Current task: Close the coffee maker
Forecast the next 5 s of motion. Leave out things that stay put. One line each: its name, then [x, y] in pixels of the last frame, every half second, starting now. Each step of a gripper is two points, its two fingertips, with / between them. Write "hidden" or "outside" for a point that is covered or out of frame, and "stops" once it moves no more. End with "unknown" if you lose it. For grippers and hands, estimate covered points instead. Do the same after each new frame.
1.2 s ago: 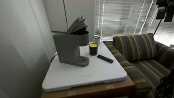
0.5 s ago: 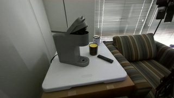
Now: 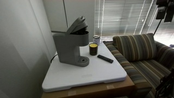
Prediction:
black robot gripper: [159, 19]/[167, 22] [154, 17]/[161, 19] [145, 17]/[152, 18] [138, 16]/[144, 17] [124, 13]/[130, 14] [113, 12]/[120, 12] [106, 10]/[111, 11] [100, 9]/[103, 9] [93, 9]/[94, 8] [84, 11]/[85, 10] [82, 13]/[83, 13]

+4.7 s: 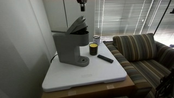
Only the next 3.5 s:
black robot gripper: [83, 11]/[83, 11] [82, 14]/[82, 13] [84, 20]/[85, 19] [87, 25]/[87, 25] [89, 28]/[89, 28] [91, 31]/[92, 31] [91, 27]/[92, 27] [96, 21]/[97, 20]

